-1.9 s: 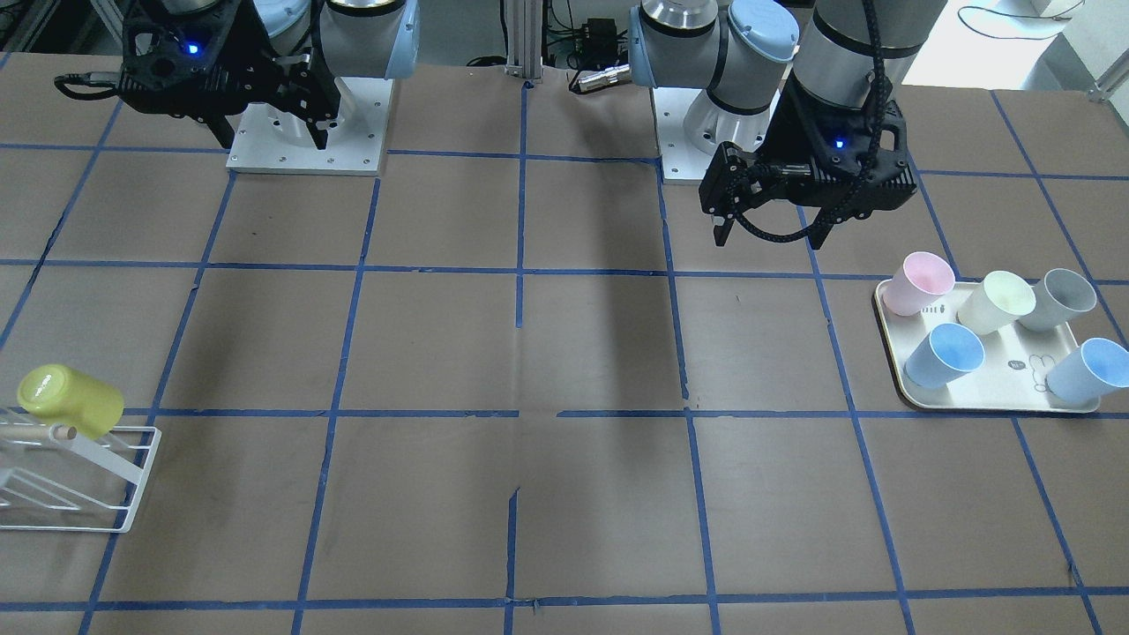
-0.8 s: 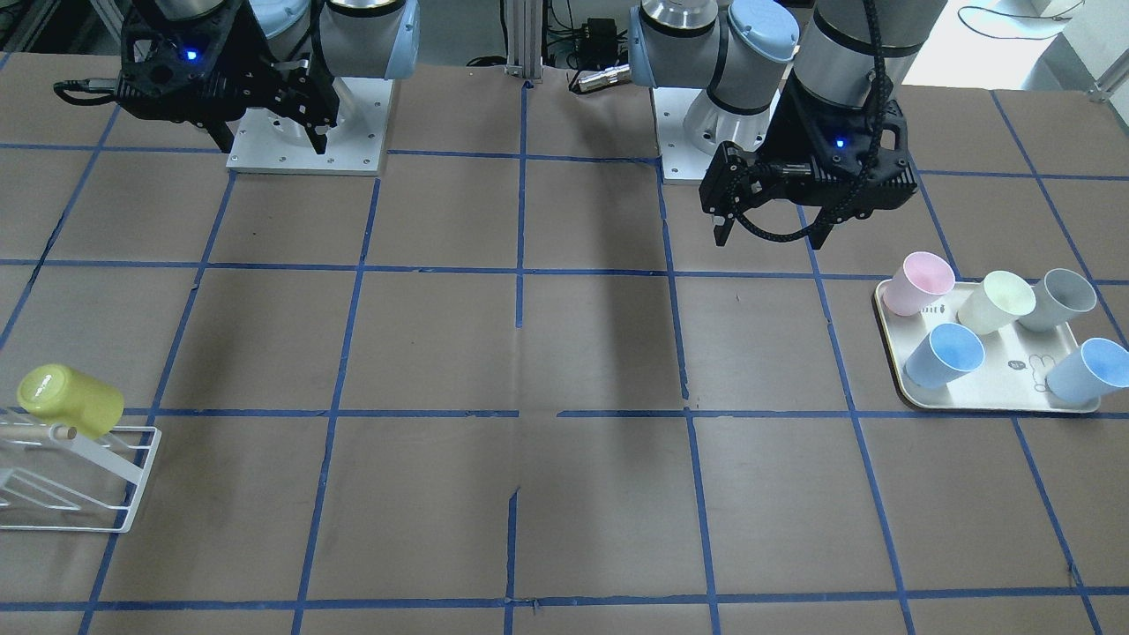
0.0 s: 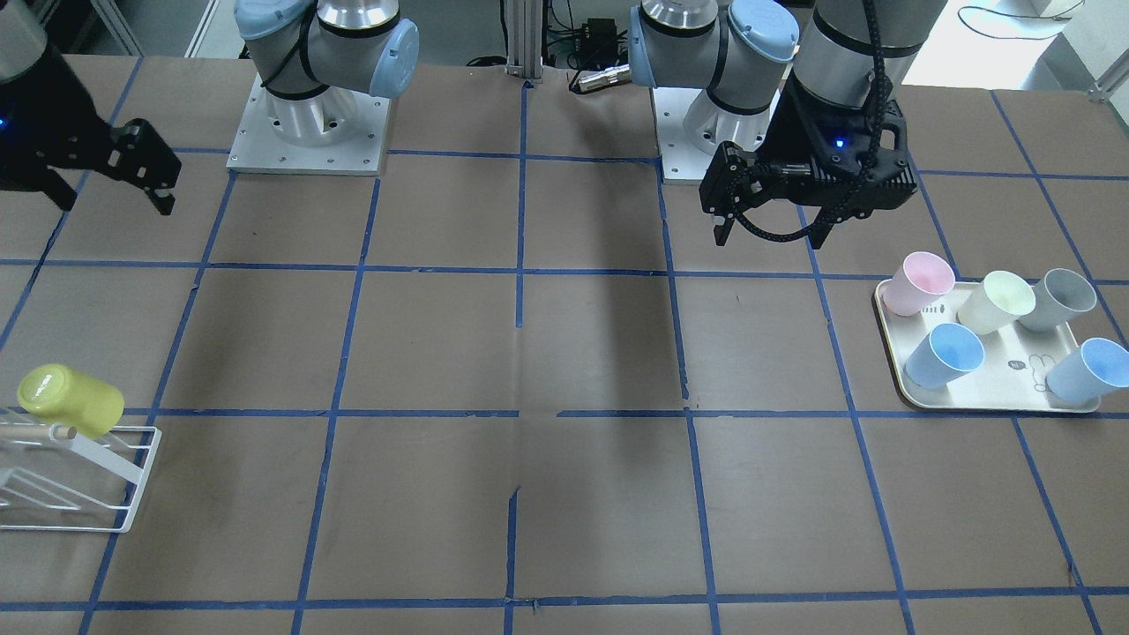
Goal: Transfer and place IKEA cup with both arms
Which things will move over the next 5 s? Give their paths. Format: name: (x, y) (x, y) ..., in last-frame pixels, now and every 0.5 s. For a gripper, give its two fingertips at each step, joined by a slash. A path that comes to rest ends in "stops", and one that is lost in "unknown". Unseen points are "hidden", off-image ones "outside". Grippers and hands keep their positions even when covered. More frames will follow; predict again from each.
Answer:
yellow cup: (72, 400) (72, 400) (72, 400) (72, 400) (72, 400) (72, 400) (72, 400) (72, 399) (72, 396) (46, 374) (75, 341)
robot's right gripper: (168, 208)/(77, 203) (117, 292)/(26, 295) (92, 335)/(5, 341) (84, 369)/outside (88, 380)/(4, 388) (96, 386)/(15, 393) (94, 388)/(18, 394) (85, 390)/(29, 395) (77, 387)/(20, 392) (44, 365)/outside (27, 322)/outside

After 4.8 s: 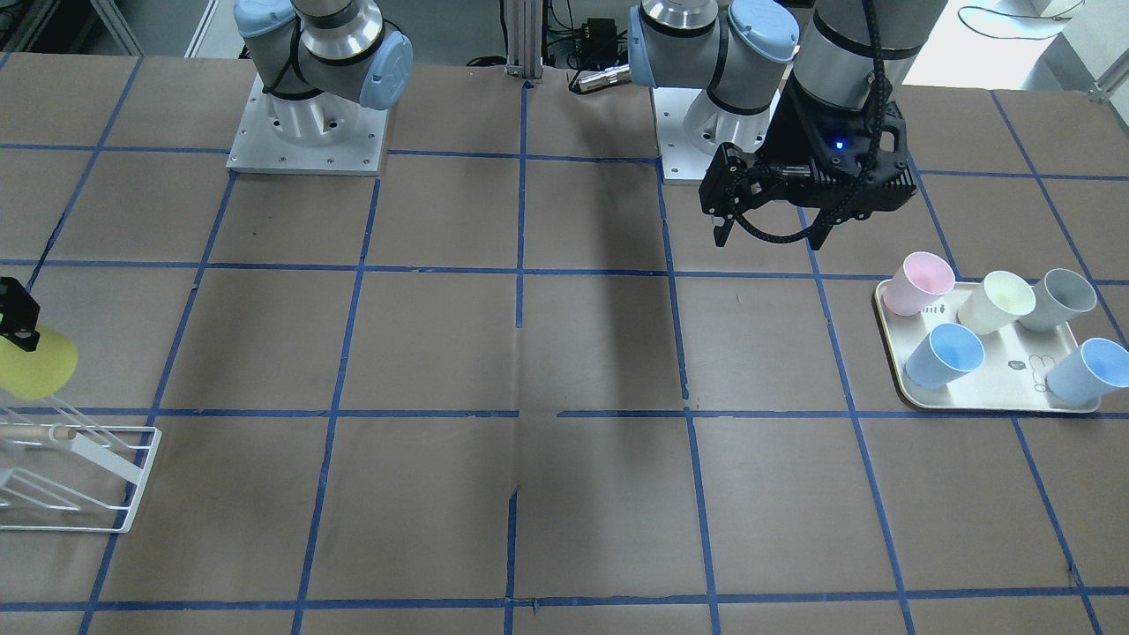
yellow cup: (30, 360) (148, 310) (266, 260) (384, 215) (467, 187) (503, 177) (527, 168) (540, 160) (549, 153) stops
robot's left gripper: (808, 244)/(722, 241) (806, 244)/(721, 241) (796, 245)/(719, 238) (738, 239)/(688, 219) (671, 236)/(646, 205) (640, 227)/(637, 178) (604, 192)/(604, 122) (581, 181)/(575, 103) (571, 172)/(565, 112) (562, 147)/(559, 120) (560, 133)/(559, 120)
robot's right gripper: (28, 341)/outside (88, 278)/(25, 288) (252, 229)/(213, 258) (401, 176)/(380, 224) (451, 165)/(452, 210) (488, 156)/(491, 196) (511, 145)/(512, 184) (522, 138)/(522, 177) stops

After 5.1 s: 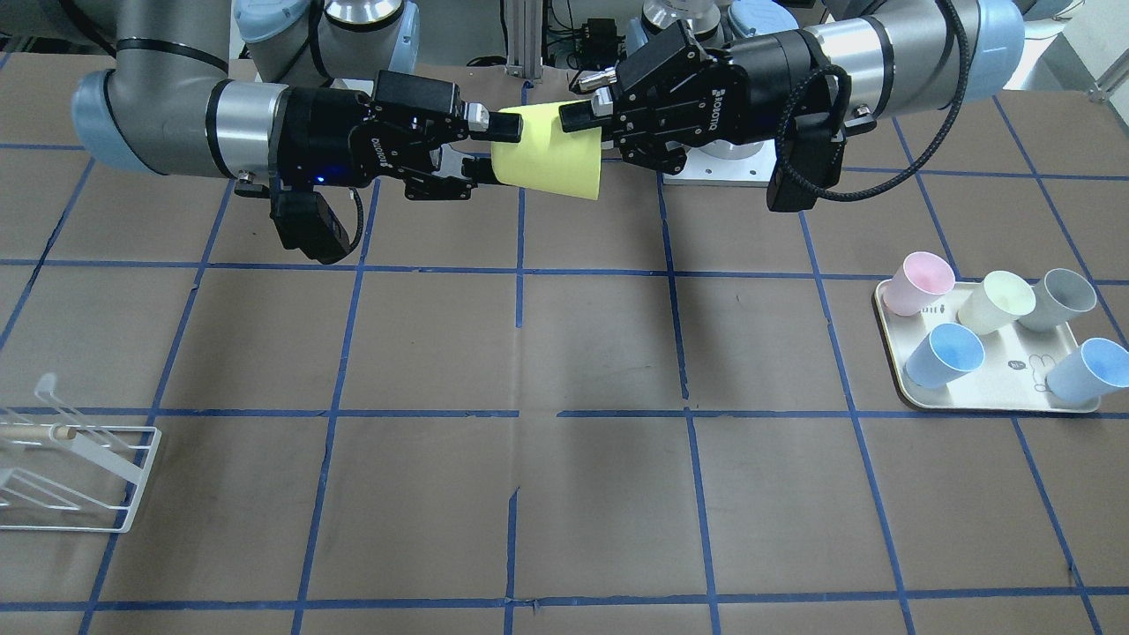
yellow cup: (549, 152) (550, 154) (566, 179) (612, 229) (729, 304) (870, 329) (1010, 355) (1044, 362) (1027, 361) (1014, 360) (1013, 360)
robot's left gripper: (560, 131)/(559, 122) (562, 128)/(561, 126) (565, 133)/(565, 130) (609, 217)/(608, 216) (713, 301)/(711, 300) (866, 344)/(864, 344) (1005, 353)/(1002, 352) (1042, 354)/(1040, 354) (1016, 358)/(1014, 357) (1026, 362)/(992, 356) (1082, 332)/(1020, 317)
robot's right gripper: (521, 135)/(521, 173) (509, 130)/(511, 180) (447, 161)/(455, 205) (370, 190)/(351, 219) (295, 194)/(240, 198) (290, 194)/(215, 178) (306, 205)/(229, 186) stops

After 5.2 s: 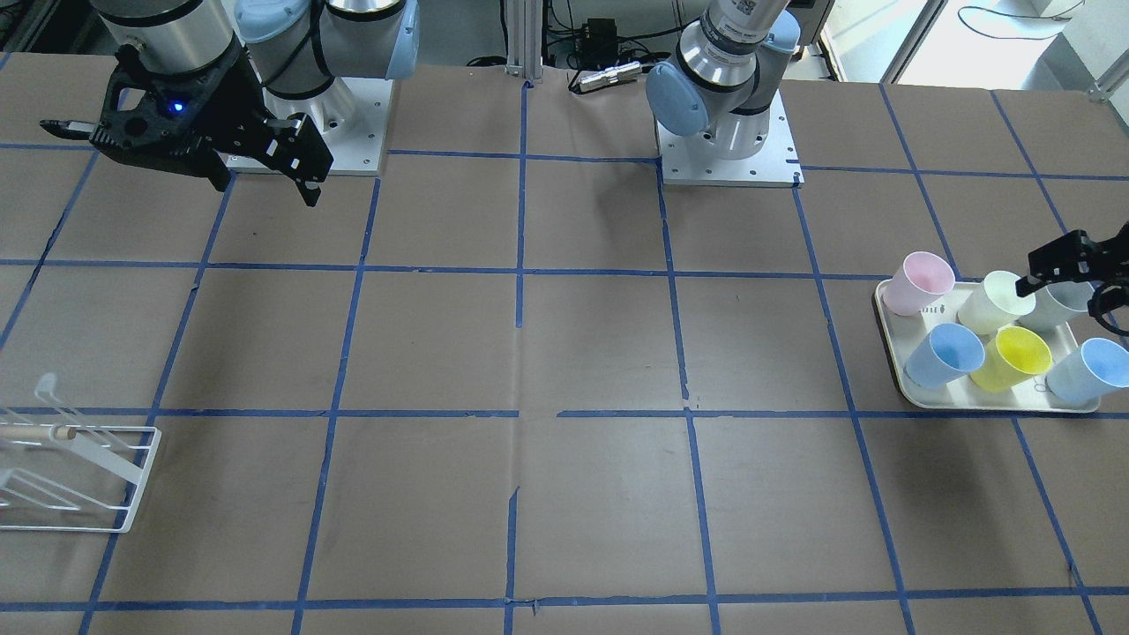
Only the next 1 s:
robot's left gripper: (1085, 309)/(1018, 291) (1011, 274)/(933, 257) (885, 252)/(802, 243)

